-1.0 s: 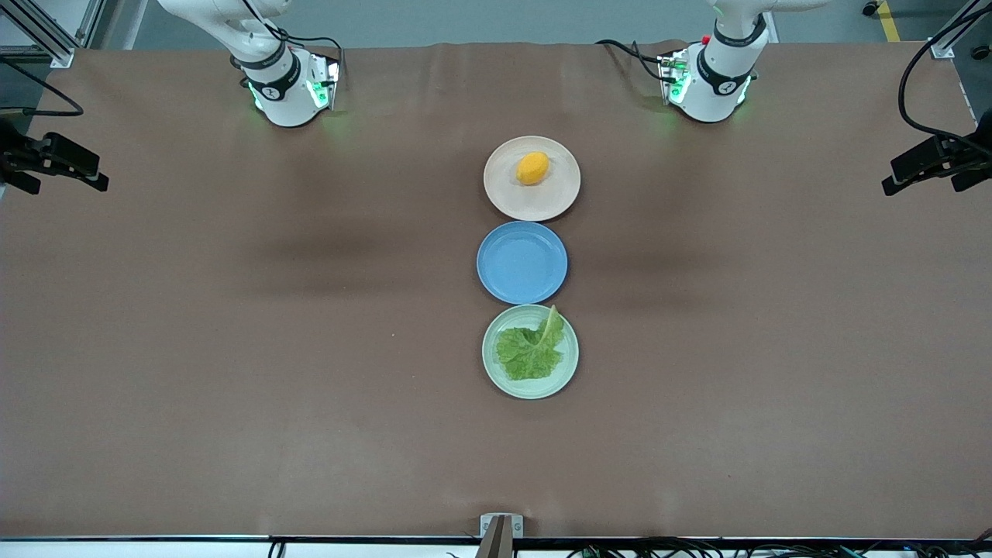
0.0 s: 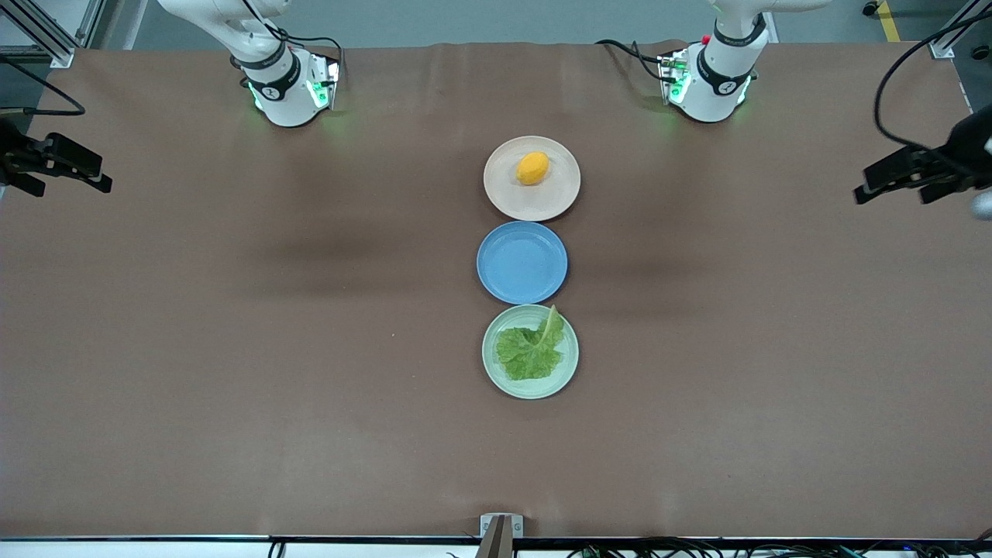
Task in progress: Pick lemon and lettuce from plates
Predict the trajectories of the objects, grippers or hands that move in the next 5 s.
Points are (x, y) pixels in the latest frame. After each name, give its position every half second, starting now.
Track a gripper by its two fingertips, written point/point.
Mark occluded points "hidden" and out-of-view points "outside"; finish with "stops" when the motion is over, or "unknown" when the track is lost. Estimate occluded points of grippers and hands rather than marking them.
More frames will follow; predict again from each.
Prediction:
yellow lemon: (532, 167) (532, 167) (532, 167) (532, 167) (532, 167) (532, 167) (532, 167) (532, 167) (531, 169) (527, 173) (500, 187)
robot's left gripper: (860, 198)/(921, 197) (747, 243)/(802, 236) (624, 300)/(672, 282) (548, 358)/(577, 326) (525, 374)/(538, 335) (521, 367)/(534, 330) (518, 363)/(531, 327) (514, 358)/(528, 324) (516, 351)/(523, 333) (516, 346)/(517, 343) (519, 344)/(520, 341)
robot's right gripper: (46, 191)/(108, 187) (43, 191)/(106, 187) (59, 227)/(119, 224) (105, 259)/(162, 260) (240, 241)/(291, 254) (407, 196)/(446, 218) (483, 159)/(513, 183) (505, 173)/(533, 196) (516, 164)/(543, 186) (524, 159)/(543, 174) (507, 168)/(530, 181)

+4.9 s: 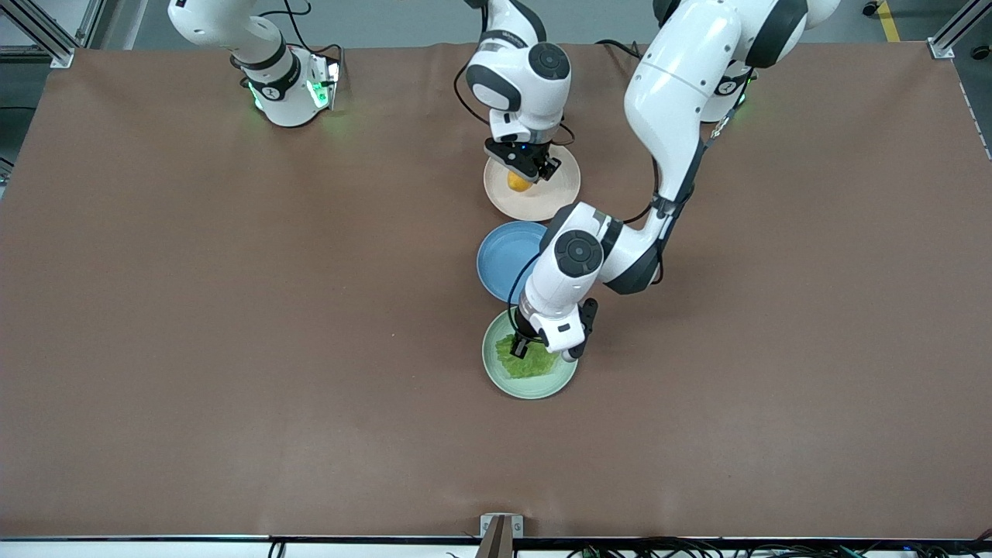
yellow lemon: (521, 177) (434, 219) (285, 287) (258, 294) (272, 292) (278, 291) stops
green lettuce leaf: (529, 347) (582, 332) (688, 290) (713, 296) (714, 305) stops
robot's left gripper: (515, 346)/(516, 343) (569, 324)/(571, 321) (680, 277)/(682, 275) (714, 279)/(717, 278) (708, 291)/(711, 290) (704, 297)/(714, 295) (706, 298)/(744, 292) (762, 261)/(810, 258) (833, 208)/(891, 207) (855, 194)/(918, 193) (864, 195)/(928, 193)
robot's right gripper: (515, 166)/(535, 180) (425, 205)/(453, 216) (278, 274)/(308, 280) (233, 287)/(261, 285) (260, 287)/(287, 282) (266, 290)/(292, 285) (254, 291)/(293, 284) (197, 291)/(242, 284) (116, 276)/(169, 272) (90, 272)/(146, 269) (82, 257)/(139, 257)

